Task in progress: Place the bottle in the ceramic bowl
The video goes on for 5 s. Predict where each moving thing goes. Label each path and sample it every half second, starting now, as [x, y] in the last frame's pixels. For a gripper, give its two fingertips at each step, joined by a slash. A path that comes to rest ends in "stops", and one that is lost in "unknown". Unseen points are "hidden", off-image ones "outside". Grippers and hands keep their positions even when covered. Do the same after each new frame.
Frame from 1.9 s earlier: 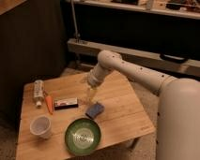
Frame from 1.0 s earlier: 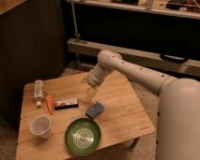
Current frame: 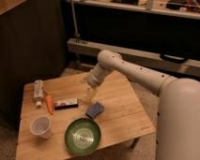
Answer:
robot's right gripper: [85, 100]/[79, 83] [88, 93]/[80, 74] [88, 82]/[72, 67] [88, 80]/[70, 65] [88, 80]/[71, 65] [91, 70]/[74, 55] [87, 59]/[69, 47] [74, 61]/[53, 54] [56, 70]/[35, 67] [54, 73]/[33, 72] [54, 78]/[34, 77]

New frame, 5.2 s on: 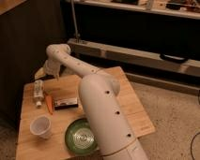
robot's right gripper: [54, 80]/[35, 80] [52, 84]/[32, 84] [48, 88]/[28, 90] [48, 88]/[28, 90] [48, 89]/[28, 91] [52, 87]/[32, 88] [57, 82]/[37, 81] stops

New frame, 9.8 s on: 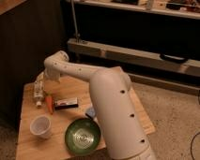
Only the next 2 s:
robot's right gripper: [56, 82]/[36, 81] [56, 82]/[36, 81] [56, 82]/[36, 81] [56, 81]/[35, 80] [47, 84]/[22, 83]

